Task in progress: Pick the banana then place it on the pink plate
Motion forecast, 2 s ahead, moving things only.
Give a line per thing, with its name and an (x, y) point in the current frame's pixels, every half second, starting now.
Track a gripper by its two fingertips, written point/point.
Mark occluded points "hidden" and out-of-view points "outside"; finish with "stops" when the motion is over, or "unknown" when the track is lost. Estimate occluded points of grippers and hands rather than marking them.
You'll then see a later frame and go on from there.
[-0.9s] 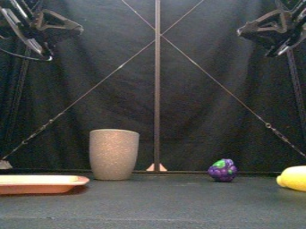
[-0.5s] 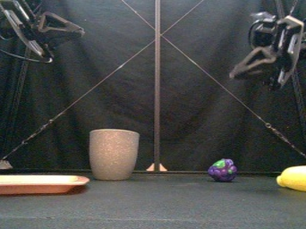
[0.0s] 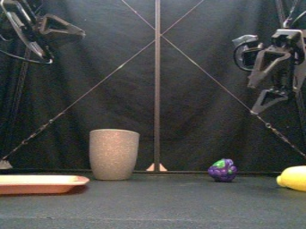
left gripper: (85, 33)/(84, 36) (85, 34)/(84, 37) (84, 39)/(83, 42) (83, 44)/(82, 47) (83, 49)/(81, 52)
right gripper: (250, 87)/(252, 113) outside outside outside (304, 164)/(297, 168)

